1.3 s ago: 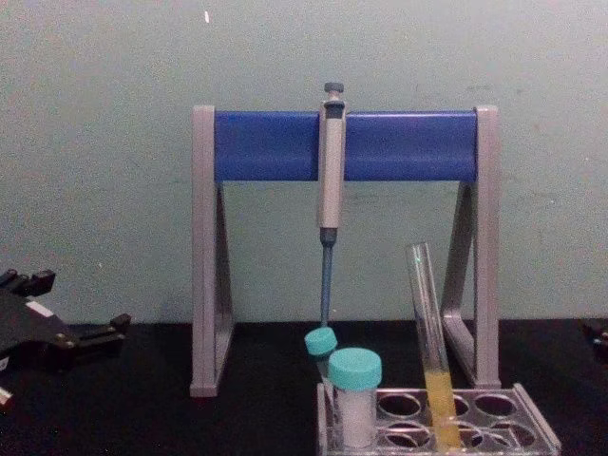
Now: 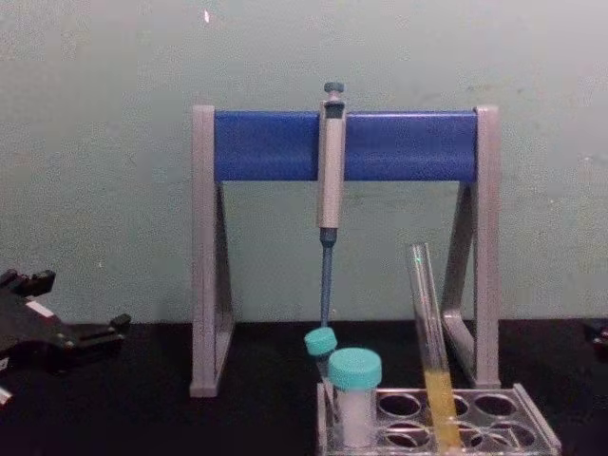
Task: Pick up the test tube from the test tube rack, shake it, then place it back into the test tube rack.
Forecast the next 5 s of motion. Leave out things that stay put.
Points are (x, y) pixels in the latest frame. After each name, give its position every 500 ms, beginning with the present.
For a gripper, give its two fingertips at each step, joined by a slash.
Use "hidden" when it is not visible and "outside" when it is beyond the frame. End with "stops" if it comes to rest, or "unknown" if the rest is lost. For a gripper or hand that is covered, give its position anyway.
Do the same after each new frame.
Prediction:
glass test tube with yellow liquid: (435, 359) (435, 359) (435, 359) (435, 359) (435, 359) (435, 359) (435, 359) (435, 359) (436, 358) (438, 357) (448, 337)
robot's right gripper: (589, 326)/outside (589, 326)/outside (576, 332)/outside (499, 324)/(555, 294) (421, 339)/(470, 304) (396, 364)/(445, 328) (393, 368)/(442, 332) (395, 365)/(440, 333) (407, 355)/(430, 339) (415, 351)/(427, 343) (418, 327)/(431, 318)

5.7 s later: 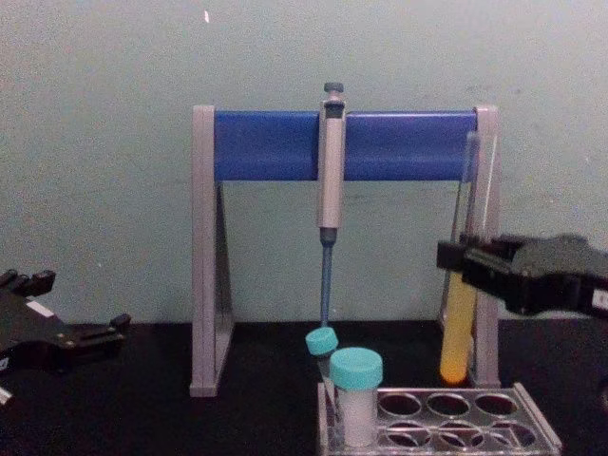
glass test tube with yellow liquid: (466, 258) (463, 217) (496, 232) (484, 244) (461, 238) (500, 253) (454, 266) (457, 249) (481, 245) (482, 253) (457, 257)
robot's right gripper: (444, 251)/(457, 243) (440, 211)/(453, 205) (492, 219)/(506, 212) (441, 236)/(454, 229) (431, 221)/(445, 215) (481, 239)/(494, 232) (427, 265)/(439, 259) (431, 237)/(444, 231) (454, 233)/(468, 226) (474, 255)/(488, 247) (416, 238)/(430, 231)

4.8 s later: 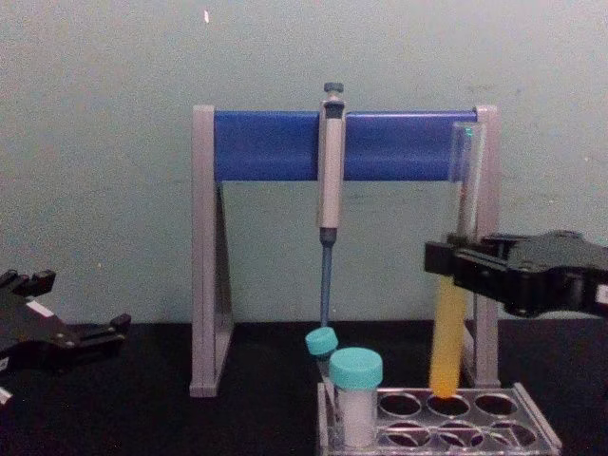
glass test tube with yellow liquid: (456, 260) (459, 252) (462, 243) (464, 237) (463, 234) (463, 231) (466, 250) (467, 272) (463, 287) (459, 302) (457, 317)
robot's right gripper: (431, 251)/(444, 244) (437, 223)/(451, 216) (444, 228)/(458, 221) (442, 228)/(456, 222) (441, 225)/(455, 219) (442, 222)/(456, 216) (442, 231)/(456, 223) (443, 264)/(456, 256) (442, 275)/(455, 267) (439, 284)/(452, 276) (434, 307)/(447, 299)

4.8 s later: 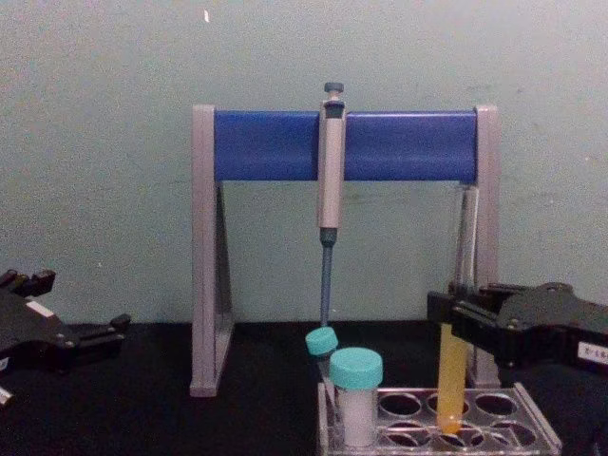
glass test tube with yellow liquid: (457, 311) (456, 326) (455, 340) (454, 355) (448, 357) stops
robot's right gripper: (435, 301)/(448, 292) (434, 320)/(447, 312) (433, 338)/(446, 330) (433, 348)/(446, 340) (433, 347)/(446, 339) (419, 353)/(453, 332) (410, 360)/(465, 327) (423, 342)/(478, 309) (536, 324)/(601, 292) (596, 374)/outside (566, 436)/outside

